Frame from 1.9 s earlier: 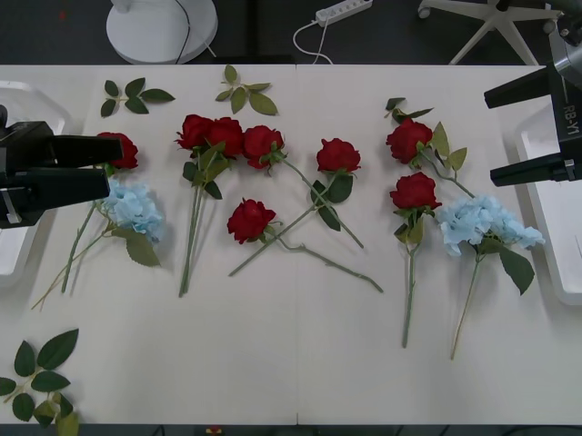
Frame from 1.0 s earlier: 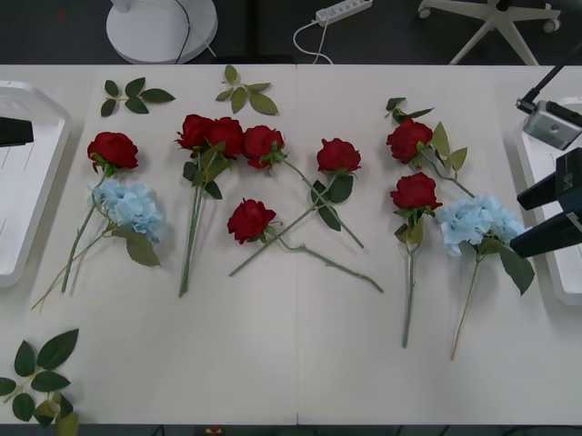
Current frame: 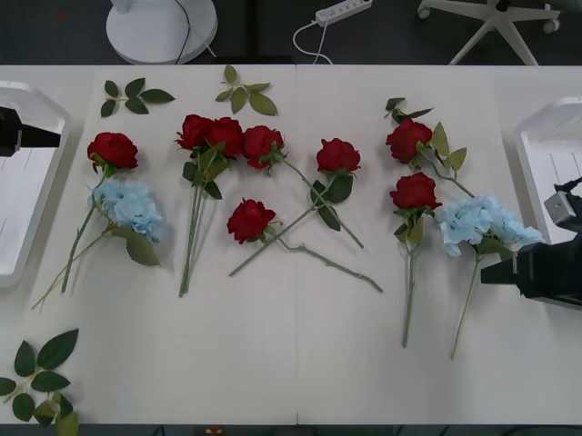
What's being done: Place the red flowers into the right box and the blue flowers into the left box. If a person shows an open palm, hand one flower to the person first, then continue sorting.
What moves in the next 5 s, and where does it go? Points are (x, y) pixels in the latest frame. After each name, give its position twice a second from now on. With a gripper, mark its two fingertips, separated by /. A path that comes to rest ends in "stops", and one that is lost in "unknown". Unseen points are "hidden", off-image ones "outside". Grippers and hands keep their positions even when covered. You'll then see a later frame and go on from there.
red rose: (99, 195) (99, 195) (99, 195) (99, 195) (99, 195) (94, 188) (62, 152) (16, 125) (83, 123) (221, 102) (299, 87)
large blue hydrangea: (485, 253) (485, 253) (484, 253) (482, 251) (481, 251) (480, 244) (492, 210) (494, 172) (492, 178) (504, 222) (497, 247)
left gripper: (60, 140)/(56, 142) (92, 163)/(79, 162) (117, 178)/(94, 177) (128, 188)/(98, 185) (124, 185)/(100, 185) (111, 175)/(103, 176) (82, 137)/(77, 139) (35, 104)/(32, 108) (109, 114)/(104, 118) (245, 93)/(240, 98) (321, 66)/(316, 72)
right gripper: (481, 275)/(500, 272) (471, 267)/(495, 264) (449, 266)/(481, 263) (439, 261)/(475, 259) (447, 266)/(472, 263) (456, 262)/(466, 261) (479, 232)/(486, 233) (479, 202)/(485, 204) (478, 208)/(484, 210) (499, 241)/(505, 243) (488, 266)/(497, 266)

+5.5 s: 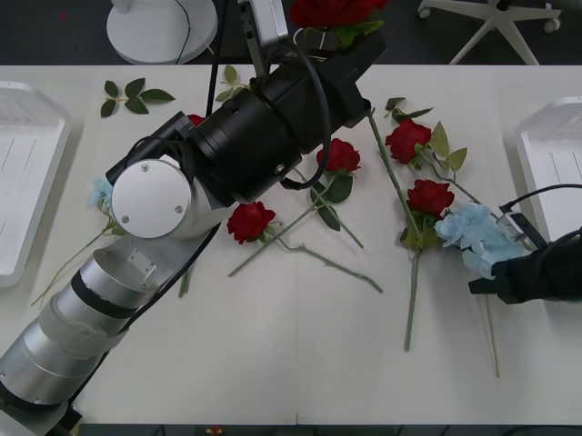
red rose: (358, 74) (357, 74) (357, 74) (357, 74) (357, 74) (357, 74) (352, 73) (349, 65) (426, 70) (505, 76) hidden
left gripper: (381, 42)/(375, 48) (380, 42)/(374, 48) (380, 42)/(374, 48) (380, 42)/(374, 48) (380, 42)/(374, 48) (380, 42)/(374, 48) (394, 43)/(365, 54) (408, 42)/(356, 60) (376, 39)/(325, 58) (307, 55)/(265, 71) (160, 139)/(134, 145)
right gripper: (469, 287)/(481, 286) (497, 282)/(511, 257) (485, 258)/(487, 211) (422, 242)/(431, 195) (372, 229)/(387, 187) (350, 220)/(358, 200) (349, 215)/(352, 207) (348, 208)/(352, 201) (440, 202)/(442, 196) (531, 198)/(533, 193) outside

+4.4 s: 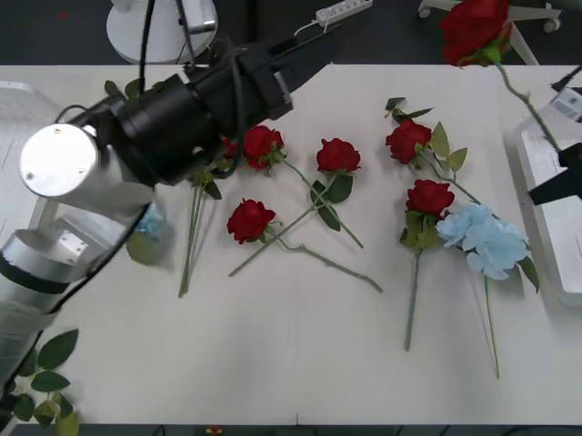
small blue hydrangea: (116, 226) (116, 226) (116, 226) (116, 226) (116, 226) (116, 226) (114, 215) (111, 201) (109, 186) hidden hidden
left gripper: (342, 36)/(296, 54) (167, 129)/(141, 135) (132, 181)/(108, 182) (96, 234)/(76, 229) (99, 247)/(76, 242) (111, 258)/(85, 248) (108, 243)/(87, 235) (103, 222)/(89, 217) (97, 200)/(90, 199) outside outside
right gripper: (531, 198)/(533, 193) outside outside outside outside (554, 167)/(568, 168) (535, 200)/(553, 200) (512, 242)/(533, 240) (489, 283)/(514, 280) (465, 287)/(497, 286) (450, 285)/(486, 284)

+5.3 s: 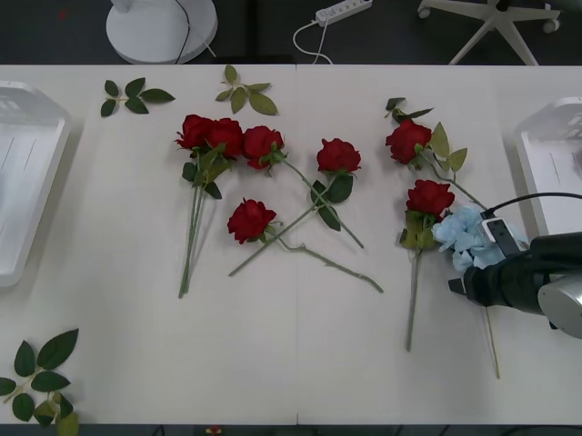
large blue hydrangea: (482, 268) (482, 266) (478, 250) (438, 158) (378, 91) (312, 69) (289, 65) (285, 68) (286, 68) (283, 60) (234, 55)
left gripper: outside (33, 148)/(7, 145) (138, 181)/(115, 180) (187, 186)/(161, 183) (200, 197)/(173, 195) (196, 217)/(170, 219) (256, 219)/(230, 220) (314, 195)/(283, 199) (325, 184)/(302, 188) (316, 180)/(310, 183) (266, 173)/(260, 176)
right gripper: (448, 285)/(484, 284) (469, 287)/(477, 286) (476, 267)/(483, 266) (427, 187)/(433, 189) (362, 126)/(368, 130) (296, 104)/(302, 108) (273, 100)/(279, 104) (268, 103)/(275, 107) (269, 102)/(275, 105) (267, 98)/(282, 103) (270, 111)/(298, 115)

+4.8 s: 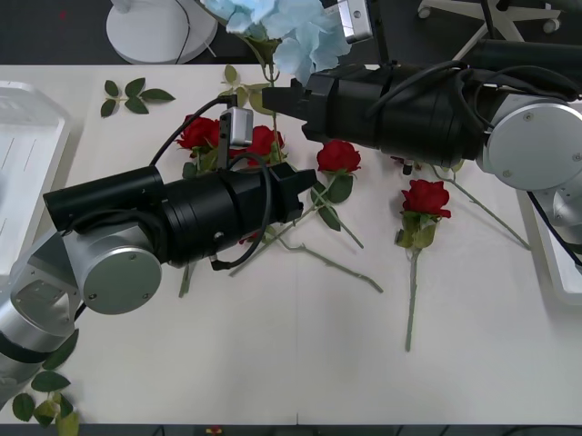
large blue hydrangea: (276, 51) (169, 60) (3, 72) hidden (1, 167) stops
left gripper: (316, 176)/(309, 180) (192, 167)/(186, 170) outside outside outside outside (115, 184)/(95, 184) (161, 183)/(139, 183) (196, 182)/(174, 183) (202, 182)/(184, 183) (205, 182)/(192, 182)
right gripper: (262, 97)/(291, 103) (282, 133)/(308, 134) (387, 150)/(412, 148) (451, 177)/(473, 170) (467, 185)/(486, 177) (447, 195)/(469, 183) (439, 196)/(461, 182) (434, 196)/(448, 187) outside outside outside

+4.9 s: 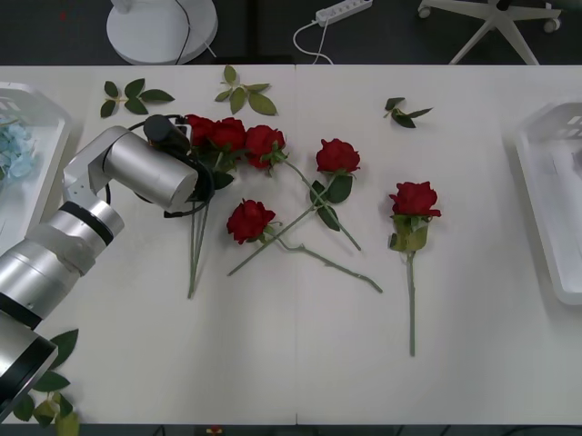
red rose: (199, 183) (193, 176) (161, 138) (206, 120) (296, 91) (342, 53) (357, 38) (368, 42) (368, 42) (393, 48) (434, 57)
red rose: (215, 183) (214, 186) (195, 193) stops
left gripper: (207, 183)/(192, 183) (197, 178)/(190, 178) (178, 135)/(171, 137) (221, 136)/(214, 140) (314, 98)/(307, 103) (356, 59)/(348, 64) (370, 45)/(363, 49) (380, 48)/(373, 53) (380, 48)/(373, 53) (371, 51)/(353, 57) (355, 56)/(320, 65)
right gripper: outside outside outside outside (527, 162)/(545, 162) (490, 187)/(507, 182) (456, 181)/(465, 164) (392, 178)/(402, 162) (383, 175)/(389, 166) (407, 172)/(411, 166) (451, 169)/(455, 164)

